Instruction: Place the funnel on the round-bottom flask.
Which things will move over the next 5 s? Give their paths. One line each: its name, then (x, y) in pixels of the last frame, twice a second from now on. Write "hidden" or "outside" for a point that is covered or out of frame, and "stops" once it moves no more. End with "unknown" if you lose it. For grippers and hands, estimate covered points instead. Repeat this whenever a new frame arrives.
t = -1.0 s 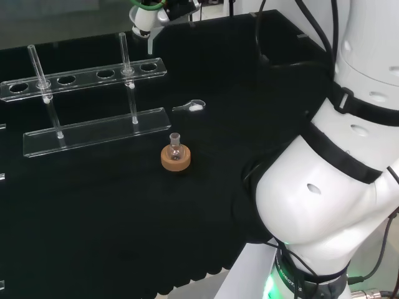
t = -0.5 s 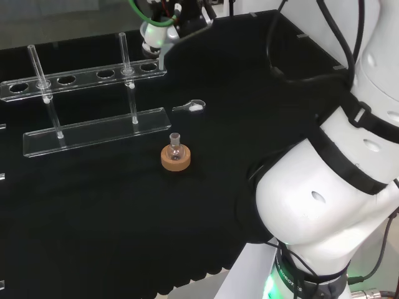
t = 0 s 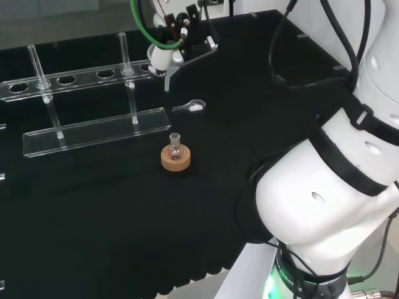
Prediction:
translucent plastic funnel: (170, 69) (173, 89) (176, 103) (178, 110) (179, 112) (177, 114) (178, 115) (178, 117) (179, 122) stops
robot's hand: (163, 60) (166, 83) (169, 97) (172, 104) (173, 106) (170, 107) (170, 110) (171, 112) (173, 117) (173, 120) (171, 121)

